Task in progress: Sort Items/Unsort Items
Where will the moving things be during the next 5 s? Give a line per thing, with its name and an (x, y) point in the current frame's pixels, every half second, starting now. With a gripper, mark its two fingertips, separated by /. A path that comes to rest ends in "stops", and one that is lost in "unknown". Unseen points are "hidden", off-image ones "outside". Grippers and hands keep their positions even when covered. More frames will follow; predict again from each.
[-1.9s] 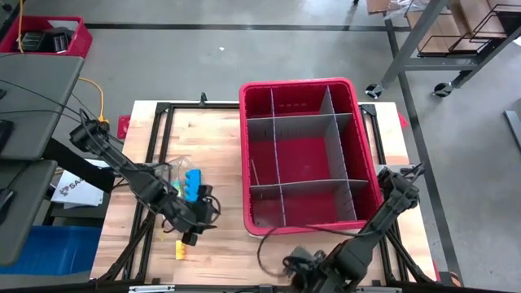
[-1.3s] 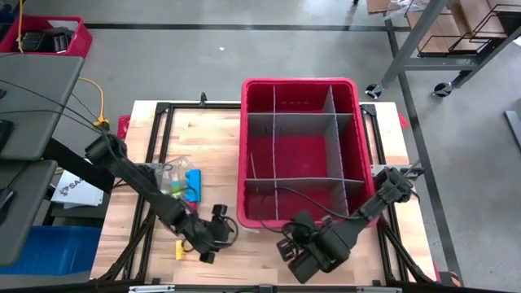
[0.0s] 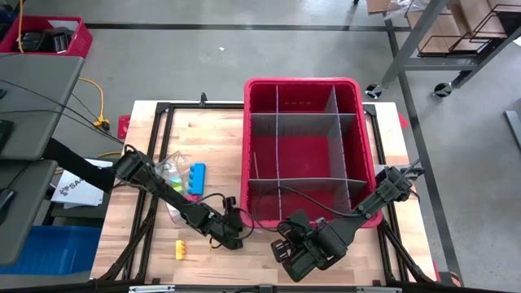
small white packet: hidden hidden (229, 244) (223, 251) (223, 251) (225, 250) (227, 249) (233, 239) (243, 214) (252, 190) (272, 146)
long blue toy block: (196, 179) (196, 179) (197, 180) (200, 189) stops
pink and blue toy block: (189, 204) (189, 204) (186, 206) (182, 212) stops
robot's left gripper: (248, 222)/(248, 222) (247, 230)/(247, 230) (219, 248)/(219, 248) (219, 250)/(219, 250) (203, 266)/(201, 270) (220, 257)/(208, 266) (226, 252)/(217, 261) (224, 255)/(224, 255) (223, 239)/(223, 239) (234, 185)/(234, 185) (268, 139)/(268, 139)
robot's right gripper: (288, 235)/(288, 235) (288, 236)/(288, 236) (293, 238)/(293, 238) (295, 237)/(295, 237) (293, 241)/(293, 241) (295, 243)/(295, 243) (295, 242)/(295, 242) (293, 242)/(293, 242) (291, 238)/(291, 238) (302, 234)/(302, 234) (304, 214)/(304, 214)

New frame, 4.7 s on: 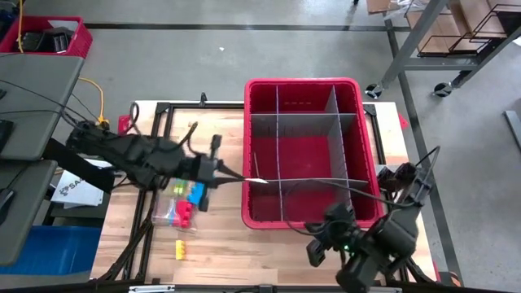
small white packet: (256, 181) (282, 123) (293, 96) hidden hidden hidden hidden hidden hidden hidden hidden
long blue toy block: (200, 189) (200, 189) (200, 189) (200, 189) (200, 189) (200, 189) (200, 189) (198, 186) (203, 178) (215, 166) (227, 142)
robot's left gripper: (244, 178)/(244, 178) (284, 113)/(284, 113) (296, 84)/(296, 85) (300, 81)/(302, 89) (240, 142)/(240, 151) (206, 178)/(206, 190) (206, 179)/(214, 192) (203, 175)/(214, 184) (195, 178)/(206, 188) (211, 176)/(212, 177) (224, 145)/(224, 145)
robot's right gripper: (306, 226)/(306, 226) (308, 195)/(308, 195) (318, 145)/(318, 145) (314, 142)/(314, 142) (308, 145)/(308, 145) (264, 174)/(265, 173) (261, 184)/(264, 179) (265, 192)/(268, 185) (267, 192)/(269, 185) (268, 197)/(270, 190) (274, 204)/(276, 197)

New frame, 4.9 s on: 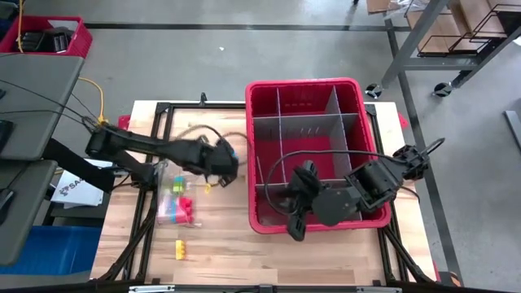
long blue toy block: (223, 158) (250, 123) (300, 137) (307, 147) (302, 169) stops
robot's left gripper: (221, 160)/(221, 160) (257, 112)/(257, 112) (300, 131)/(304, 135) (301, 131)/(309, 142) (291, 135)/(299, 142) (219, 161)/(226, 178) (181, 196)/(186, 209) (171, 223)/(171, 223) (175, 220)/(175, 220) (221, 210)/(221, 210) (193, 200)/(193, 200)
robot's right gripper: (270, 202)/(273, 195) (284, 199)/(286, 192) (295, 192)/(297, 184) (295, 191)/(297, 183) (295, 190)/(297, 182) (285, 186)/(287, 179) (251, 191)/(251, 190) (253, 198)/(253, 198) (255, 204)/(255, 204) (258, 208)/(258, 208) (257, 204)/(257, 204)

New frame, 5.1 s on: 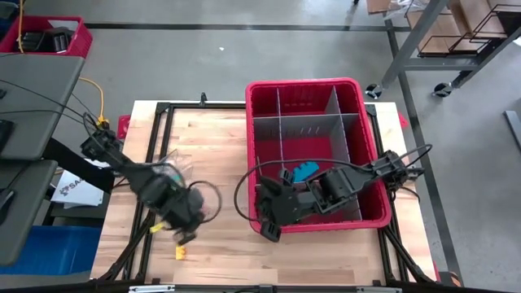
red bin with grey dividers: (316, 155) (316, 155) (316, 155) (316, 155) (313, 155) (307, 155) (305, 155) (305, 155) (305, 155) (306, 155) (311, 155)
clear plastic container: (178, 186) (180, 186) (189, 159) (190, 151) (190, 151) (190, 151) (188, 148) (189, 144) (192, 141) stops
green and blue toy block: (177, 183) (177, 183) (184, 159) (188, 153) (188, 153) (188, 153) (189, 143) (199, 155) (214, 183) (226, 206) hidden
pink and blue toy block: hidden (190, 204) (195, 176) (198, 169) (198, 169) (198, 169) (198, 162) (199, 157) (200, 155) stops
robot's left gripper: (184, 220)/(184, 220) (153, 224)/(153, 224) (162, 194)/(162, 194) (195, 200)/(195, 200) (188, 164)/(188, 164) (185, 163)/(185, 163) (186, 175)/(186, 175) (170, 195)/(170, 195) (192, 201)/(192, 201) (219, 203)/(220, 212) (231, 197)/(235, 212)
robot's right gripper: (255, 205)/(255, 205) (252, 200)/(252, 200) (250, 203)/(250, 203) (250, 204)/(250, 204) (223, 175)/(223, 175) (209, 166)/(209, 166) (213, 181)/(213, 181) (231, 195)/(231, 195) (237, 194)/(237, 194) (260, 208)/(260, 208) (267, 215)/(267, 215)

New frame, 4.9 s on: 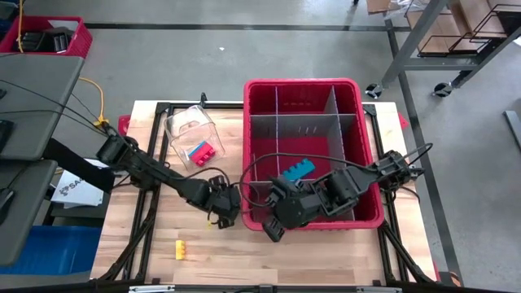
pink and blue toy block: (201, 153) (201, 153) (201, 153) (201, 153) (201, 153) (201, 153) (201, 153) (205, 155) (210, 157) (216, 159) (218, 160)
robot's left gripper: (229, 196)/(233, 210) (235, 199)/(238, 213) (226, 202)/(227, 209) (252, 157)/(255, 163) (308, 136)/(315, 152) (266, 143)/(272, 166) (205, 165)/(214, 183) (199, 147)/(209, 162) (190, 151)/(201, 165) (196, 156)/(201, 164) (212, 153)/(214, 157)
robot's right gripper: (267, 214)/(267, 214) (267, 215)/(267, 215) (271, 213)/(271, 213) (301, 194)/(301, 194) (301, 191)/(301, 191) (302, 192)/(302, 192) (301, 186)/(301, 186) (294, 177)/(294, 177) stops

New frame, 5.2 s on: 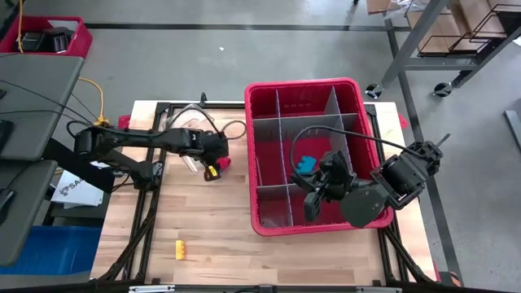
pink and blue toy block: (219, 160) (220, 159) hidden hidden (226, 169) (295, 150) (312, 173) hidden hidden hidden hidden
robot's left gripper: (218, 154)/(220, 164) (216, 155)/(209, 170) (220, 154)/(210, 166) (214, 160)/(211, 166) (226, 169)/(225, 176) (297, 146)/(298, 154) (306, 148)/(309, 168) (249, 179)/(253, 201) (165, 243)/(181, 253) (165, 251)/(183, 259) (175, 253)/(192, 258)
robot's right gripper: (292, 177)/(292, 177) (290, 180)/(290, 180) (287, 183)/(287, 183) (287, 185)/(287, 185) (290, 194)/(290, 194) (293, 188)/(293, 188) (293, 189)/(293, 189) (293, 189)/(293, 189) (294, 189)/(294, 189) (291, 187)/(291, 187) (288, 189)/(288, 189)

